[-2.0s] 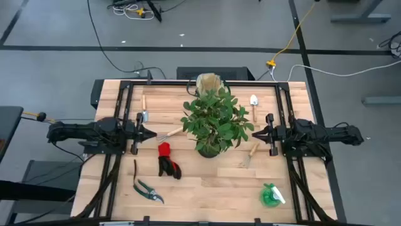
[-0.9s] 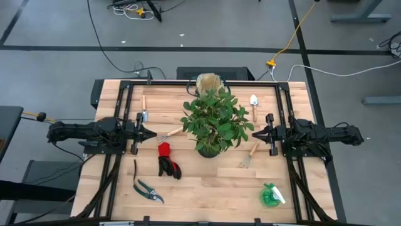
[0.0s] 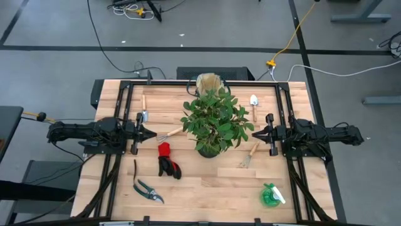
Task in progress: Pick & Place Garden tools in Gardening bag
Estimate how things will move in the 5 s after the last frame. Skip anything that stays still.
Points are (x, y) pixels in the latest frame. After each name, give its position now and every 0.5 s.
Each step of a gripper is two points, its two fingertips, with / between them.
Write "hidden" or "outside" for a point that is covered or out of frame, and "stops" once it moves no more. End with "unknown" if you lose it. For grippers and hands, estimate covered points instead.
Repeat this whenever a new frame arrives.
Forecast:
robot's right gripper: (252, 136)/(252, 134) (252, 136)/(252, 135) (252, 136)/(252, 135) (252, 136)/(252, 135) (252, 136)/(252, 135) (252, 136)/(252, 135) (252, 135)/(252, 134) (253, 134)/(253, 133) (257, 130)/(257, 129) (264, 120)/(264, 119) (274, 109)/(274, 108)

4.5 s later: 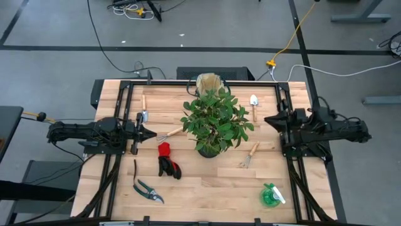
robot's right gripper: (264, 120)/(264, 119) (274, 109)/(274, 108) (270, 108)/(270, 107) (261, 115)/(261, 114) (261, 121)/(261, 120) (263, 142)/(263, 141) (268, 156)/(267, 155) (268, 165)/(267, 164) (269, 167)/(268, 166) (268, 168)/(267, 167) (272, 168)/(271, 167)

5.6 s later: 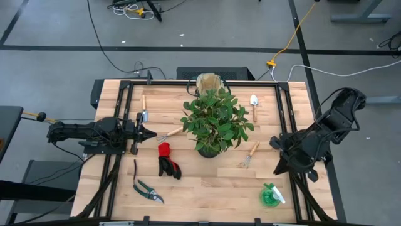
robot's right gripper: (276, 175)/(275, 174) (279, 185)/(278, 185) (283, 194)/(281, 194) (282, 194)/(281, 194) (283, 193)/(282, 193) (285, 191)/(278, 192) (284, 190)/(277, 196) (278, 184)/(271, 191) (281, 188)/(275, 195) (281, 191)/(275, 198) (280, 193)/(275, 199)

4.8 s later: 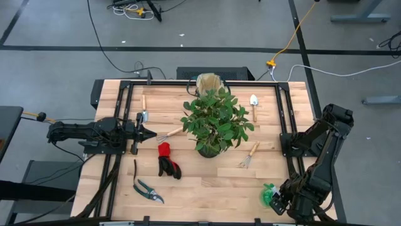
green spray bottle: (271, 195) (271, 196) (271, 196) (270, 197) (269, 192) (267, 178) (264, 158) (262, 139) (262, 125) (261, 112) (257, 98)
robot's right gripper: (280, 193)/(274, 200) (279, 193)/(275, 198) (279, 194)/(275, 198) (278, 194)/(276, 197) (278, 190)/(275, 192) (279, 176)/(276, 176) (275, 154)/(273, 153) (273, 134)/(271, 132) (272, 121)/(271, 118) (271, 115)/(271, 113) (269, 100)/(270, 97)

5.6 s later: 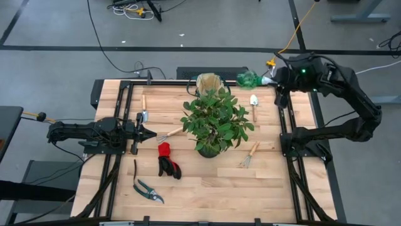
green spray bottle: (253, 80) (243, 75) (233, 69) (229, 68) (228, 69) (225, 69) (223, 69) (220, 68) stops
robot's left gripper: (157, 134)/(157, 135) (157, 134)/(157, 135) (157, 134)/(157, 135) (157, 134)/(157, 135) (157, 130)/(157, 131) (151, 120)/(151, 121) (152, 105)/(152, 106) (159, 89)/(160, 91) (162, 70)/(167, 77) (169, 62)/(175, 73) (177, 64)/(181, 75)
robot's right gripper: (268, 84)/(269, 81) (257, 80)/(257, 78) (247, 74)/(247, 71) (245, 71)/(245, 68) (244, 71)/(245, 69) (244, 72)/(245, 69) (244, 73)/(245, 70) (239, 71)/(240, 69) stops

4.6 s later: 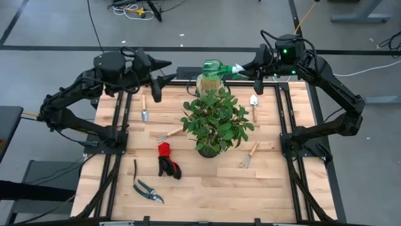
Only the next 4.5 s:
green spray bottle: (220, 70) (220, 71) (219, 71) (219, 72) (217, 75) (213, 78) stops
robot's left gripper: (172, 63)/(178, 75) (178, 63)/(182, 74) (186, 55)/(189, 69) (197, 52)/(200, 68) (205, 56)/(207, 72) (205, 58)/(207, 73) (213, 66)/(214, 80) (219, 69)/(219, 83) (223, 72)/(223, 85) (223, 72)/(224, 83)
robot's right gripper: (239, 72)/(239, 70) (239, 72)/(239, 70) (239, 73)/(239, 71) (239, 74)/(239, 71) (235, 76)/(236, 74) (231, 78)/(231, 75) stops

